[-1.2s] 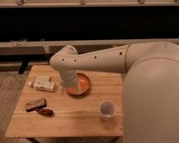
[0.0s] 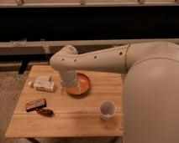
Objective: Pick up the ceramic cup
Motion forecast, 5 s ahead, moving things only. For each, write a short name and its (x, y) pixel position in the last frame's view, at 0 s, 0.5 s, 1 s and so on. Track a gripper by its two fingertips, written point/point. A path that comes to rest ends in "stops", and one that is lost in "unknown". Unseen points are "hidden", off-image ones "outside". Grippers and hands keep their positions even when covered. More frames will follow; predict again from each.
robot's right gripper: (62, 93)/(80, 92) (62, 94)/(80, 92) (62, 94)/(80, 92) (62, 94)/(80, 92) (67, 94)/(85, 92) (71, 95)/(88, 94) (76, 97)/(93, 96) (82, 100)/(100, 101) (86, 102)/(104, 104) (88, 105)/(105, 107) (92, 106)/(100, 107)

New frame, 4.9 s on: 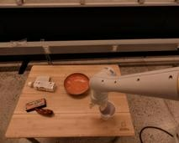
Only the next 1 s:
white cup: (107, 110) (104, 110) (96, 108)
robot's right gripper: (90, 106)/(102, 107) (95, 105)/(97, 106) (94, 101)/(95, 101)

